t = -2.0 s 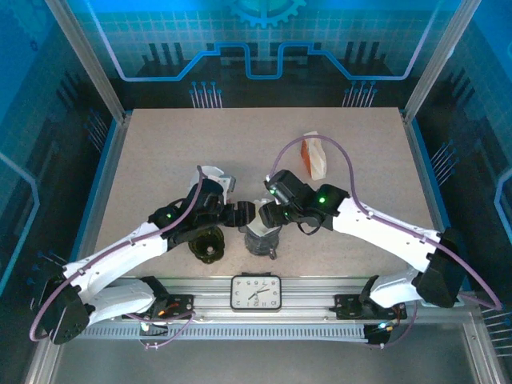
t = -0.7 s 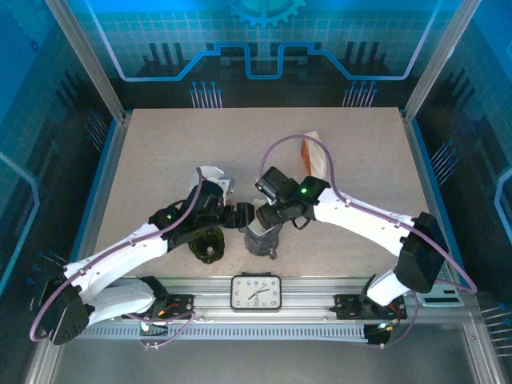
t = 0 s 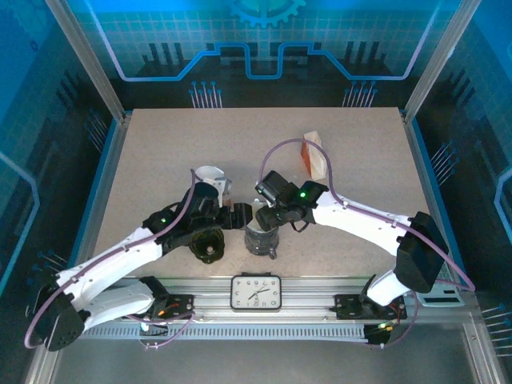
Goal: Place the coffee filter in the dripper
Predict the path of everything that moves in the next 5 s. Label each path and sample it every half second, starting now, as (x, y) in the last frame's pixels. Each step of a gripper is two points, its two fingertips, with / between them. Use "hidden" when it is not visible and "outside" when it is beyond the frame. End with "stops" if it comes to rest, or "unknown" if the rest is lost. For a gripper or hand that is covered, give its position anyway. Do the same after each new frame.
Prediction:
robot's left gripper: (230, 210)/(250, 211) (228, 217)/(248, 217) (229, 220)/(248, 220) (229, 220)/(248, 219) (231, 221)/(246, 220) (232, 221)/(246, 221) (232, 222)/(246, 221) (233, 222)/(247, 221) (231, 222)/(247, 221) (227, 221)/(247, 220) (224, 216)/(246, 214)
robot's right gripper: (265, 219)/(281, 210) (265, 220)/(281, 211) (264, 221)/(280, 211) (264, 220)/(280, 211) (264, 220)/(280, 211) (266, 217)/(283, 207) (276, 210)/(293, 202) (281, 209)/(287, 206) (282, 211)/(287, 209) (281, 212)/(296, 206) (287, 213)/(305, 205)

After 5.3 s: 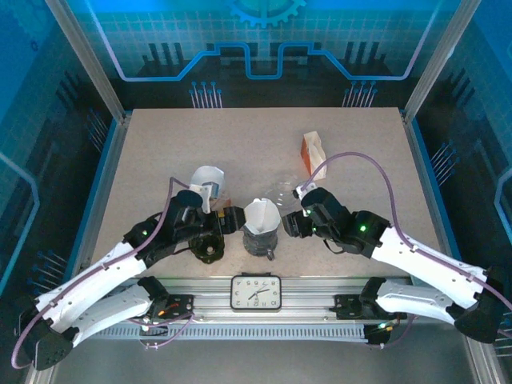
robot's left gripper: (224, 216)/(245, 214) (228, 218)/(246, 217) (228, 218)/(245, 217) (229, 218)/(247, 217) (234, 216)/(245, 216) (233, 218)/(247, 217) (236, 221)/(246, 220) stops
robot's right gripper: (287, 218)/(304, 210) (279, 211)/(285, 208) (277, 210)/(278, 209) (276, 210)/(278, 209) (276, 211)/(278, 209) (276, 211)/(278, 209) (276, 212)/(280, 209) (269, 211)/(286, 201) (264, 217)/(281, 206) stops

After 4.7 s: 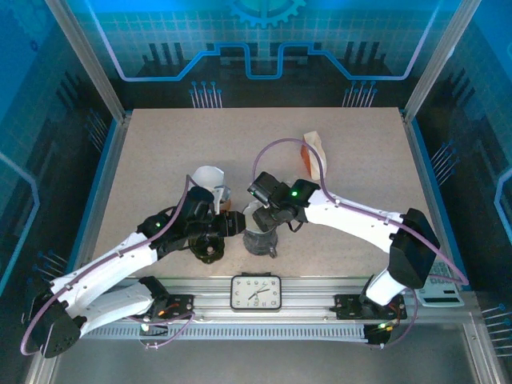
white paper coffee filter: (259, 217) (259, 216) (258, 215) (258, 215) (259, 215) (260, 214) (260, 214) (259, 214) (259, 214) (256, 209) (250, 195)
gray glass mug with dripper: (260, 230) (259, 228) (258, 228) (258, 228) (258, 228) (258, 228) (258, 228) (258, 228) (258, 228) (255, 223) (250, 210)
robot's left gripper: (236, 222)/(246, 221) (236, 222)/(246, 222) (236, 222)/(246, 222) (236, 222)/(246, 221) (235, 222)/(247, 221) (231, 220)/(247, 219) (207, 216)/(229, 213) (195, 229)/(217, 222) (194, 231)/(216, 224) (192, 234)/(214, 226) (189, 236)/(211, 227)
robot's right gripper: (263, 220)/(280, 209) (261, 219)/(278, 208) (263, 217)/(280, 206) (264, 219)/(281, 208) (275, 204)/(295, 194) (290, 222)/(310, 213) (287, 250)/(303, 241) (275, 258)/(287, 248) (268, 255)/(275, 249) (262, 247)/(268, 242) (259, 231)/(266, 227)

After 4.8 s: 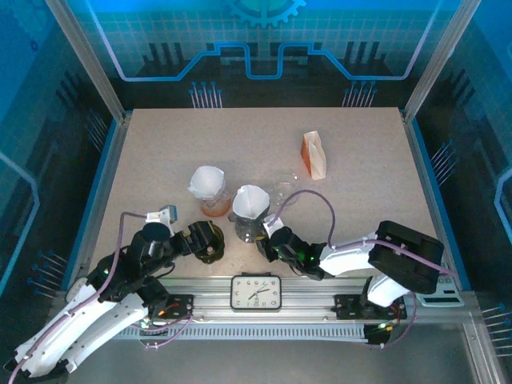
white paper coffee filter: (251, 202) (249, 183) (248, 179) (247, 175) stops
gray glass mug with dripper: (250, 216) (249, 198) (248, 194) (247, 190) stops
clear glass mug: (284, 189) (284, 189) (284, 189) (284, 189) (285, 188) (288, 187) (288, 187) (289, 187) (298, 199) (279, 230) (278, 233)
dark green dripper: (206, 243) (206, 243) (206, 243) (206, 243) (210, 241) (216, 239) stops
robot's left gripper: (190, 235)/(211, 226) (189, 237)/(211, 228) (189, 240)/(210, 231) (189, 242)/(209, 234) (192, 244)/(214, 237) (196, 241)/(218, 233) (198, 237)/(222, 230) (198, 236)/(220, 230) stops
robot's right gripper: (259, 238)/(266, 233) (258, 219)/(265, 216) (259, 208)/(267, 205) (257, 217)/(269, 212) (260, 225)/(274, 218) (293, 195)/(309, 194) (293, 173)/(308, 174) (299, 182)/(306, 182) (310, 193)/(314, 193) (293, 221)/(295, 220) (284, 229)/(293, 228)

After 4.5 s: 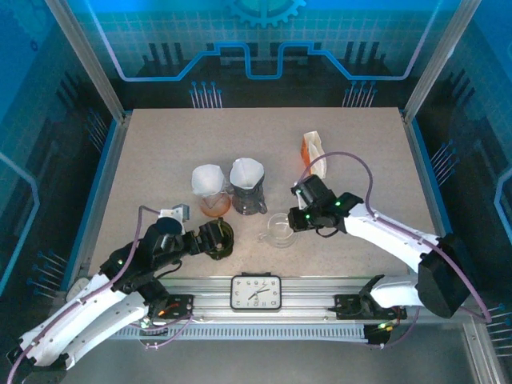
clear glass mug: (279, 230) (278, 233) (277, 235) (275, 238) (275, 238) (273, 237) (265, 236) stops
dark green dripper: (217, 239) (217, 239) (217, 240) (218, 240) (222, 237) (227, 235) (239, 233) (256, 228) (264, 225) stops
robot's left gripper: (197, 236)/(220, 229) (193, 238)/(217, 231) (194, 242)/(212, 237) (200, 241)/(203, 240) (202, 240)/(203, 240) (210, 233)/(211, 232) (221, 230)/(221, 230) (243, 221)/(244, 221) (250, 218)/(251, 218) (248, 218)/(251, 218) (236, 213)/(259, 213)
robot's right gripper: (292, 221)/(295, 221) (284, 229)/(293, 228) (289, 221)/(306, 219) (296, 226)/(313, 224) (311, 228)/(328, 228) (298, 238)/(309, 237) (284, 236)/(295, 236) (303, 230)/(317, 229) (309, 235)/(325, 235) stops

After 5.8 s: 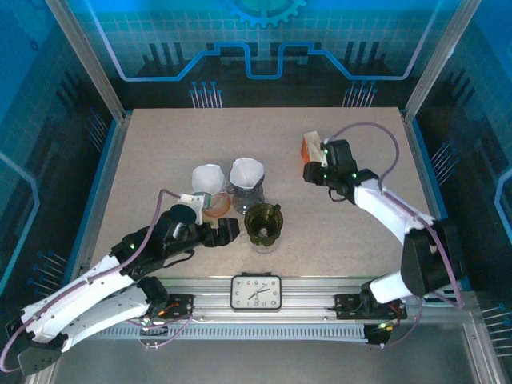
white paper coffee filter: (315, 157) (315, 157) (315, 157) (315, 157) (315, 158) (318, 174) (302, 201) (286, 216) (274, 221) (266, 222) (263, 220)
robot's right gripper: (308, 171)/(321, 172) (311, 150)/(319, 150) (315, 152)/(321, 152) (317, 153)/(318, 153) (321, 152)/(322, 152) (327, 166)/(328, 166) (317, 196)/(317, 196) (291, 212)/(292, 212) (281, 210)/(282, 210) (278, 205)/(278, 205) (277, 206)/(278, 206)

